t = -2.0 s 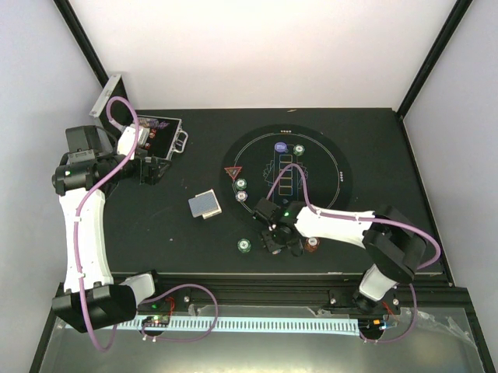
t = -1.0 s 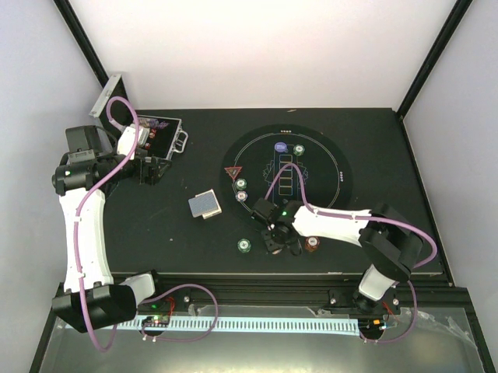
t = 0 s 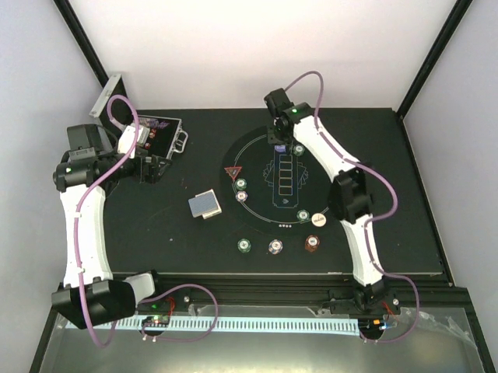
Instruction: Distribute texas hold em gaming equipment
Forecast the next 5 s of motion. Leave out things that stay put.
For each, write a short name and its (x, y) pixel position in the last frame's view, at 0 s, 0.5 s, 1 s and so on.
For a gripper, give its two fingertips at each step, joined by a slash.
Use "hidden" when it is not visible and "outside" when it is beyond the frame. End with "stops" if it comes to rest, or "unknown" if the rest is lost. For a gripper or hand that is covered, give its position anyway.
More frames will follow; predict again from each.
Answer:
white and blue poker chip: hidden (280, 164) (281, 158) hidden hidden hidden (282, 154) stops
right gripper: (272, 142)/(283, 141) (273, 158)/(285, 157) (275, 157)/(287, 157) (271, 158)/(284, 157) (265, 163)/(279, 161) (257, 177)/(271, 173) (266, 243)/(281, 238) (268, 251)/(282, 246) stops

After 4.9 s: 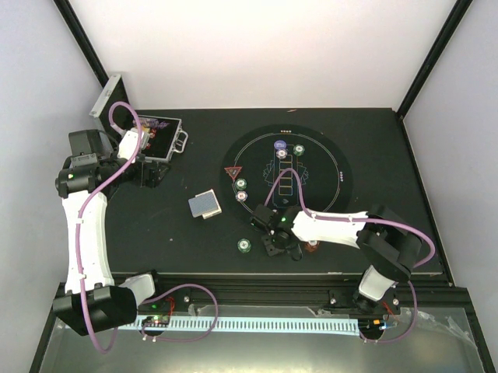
right gripper: (270, 253)/(282, 249) (275, 247)/(286, 243) (292, 225)/(304, 223) (309, 202)/(321, 203) (310, 201)/(322, 203) (309, 199)/(323, 201) (298, 235)/(315, 234) (302, 245)/(318, 244) (304, 246)/(317, 245) (303, 241)/(315, 240) (291, 226)/(304, 225)

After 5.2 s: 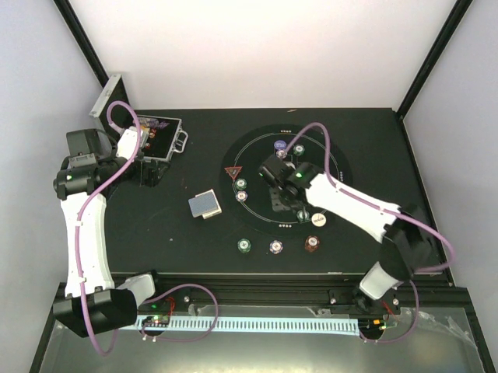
right gripper: (276, 209)/(289, 207) (248, 188)/(260, 184) (249, 192)/(261, 188) (247, 190)/(261, 185) (256, 187)/(271, 183) (301, 233)/(316, 231) (303, 243)/(318, 242) (304, 245)/(317, 244) (305, 243)/(317, 243) (304, 216)/(316, 216) (306, 168)/(317, 169)

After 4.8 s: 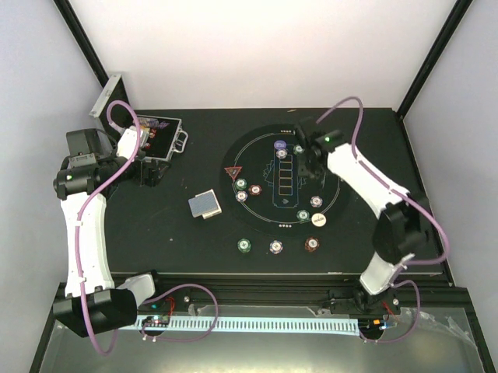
red poker chip: (312, 245) (312, 245) (312, 245) (312, 245) (312, 245) (312, 245) (312, 245) (312, 245) hidden (328, 207) (332, 209)
left gripper: (167, 166)/(161, 176) (168, 163)/(162, 175) (169, 162)/(163, 174) (168, 161)/(162, 172) (168, 160)/(162, 172) (168, 161)/(162, 173) (169, 164)/(163, 175) (174, 176)/(167, 186) (176, 187)/(169, 196) (182, 199)/(174, 206) (189, 210)/(181, 215)
right gripper: (304, 174)/(316, 176) (309, 156)/(321, 157) (309, 150)/(320, 150) (307, 147)/(320, 149) (306, 168)/(321, 169) (304, 208)/(319, 209) (303, 242)/(318, 242) (304, 244)/(317, 244) (304, 240)/(317, 240) (317, 215)/(329, 217) (326, 207)/(338, 210)

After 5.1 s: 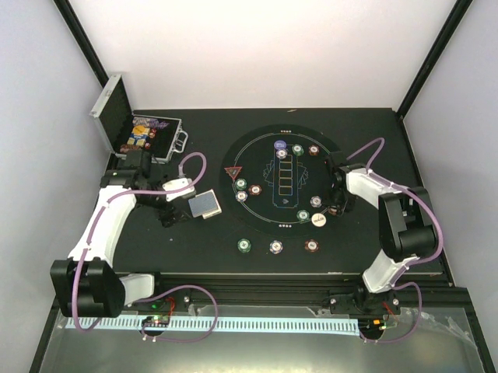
left gripper: (191, 213)/(183, 217) (198, 211)/(194, 219) (202, 206)/(199, 216) (202, 207)/(199, 217) (202, 205)/(199, 216) (202, 203)/(199, 214) stops
right gripper: (328, 207)/(339, 211) (325, 204)/(339, 208) (311, 195)/(325, 199) (288, 207)/(298, 208) (284, 211)/(293, 208) (282, 215)/(289, 209) (282, 215)/(288, 209) (282, 216)/(287, 210) stops

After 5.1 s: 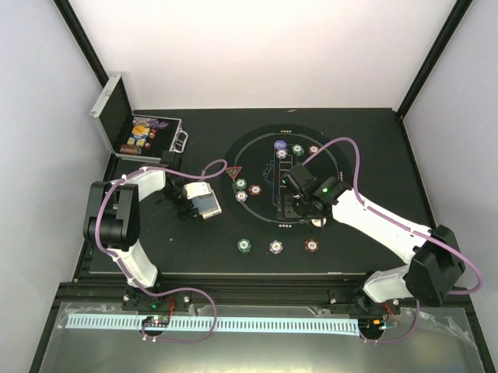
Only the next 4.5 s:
blue-backed deck of cards: (202, 204) (203, 204) (204, 202) (203, 203) (210, 206) (222, 210) (224, 215) (224, 220) (222, 221) (220, 222)
left gripper: (201, 203)/(199, 211) (201, 202)/(200, 209) (201, 202)/(201, 206) (201, 202)/(200, 206) (207, 205)/(206, 209) (219, 209)/(218, 213) (220, 214)/(219, 218) (220, 219)/(219, 223) stops
right gripper: (279, 218)/(284, 211) (278, 217)/(283, 210) (276, 216)/(281, 208) (266, 212)/(269, 202) (249, 210)/(249, 199) (232, 212)/(231, 201) (231, 215)/(229, 206) (230, 218)/(229, 211) (229, 220)/(228, 216) (230, 220)/(229, 217)

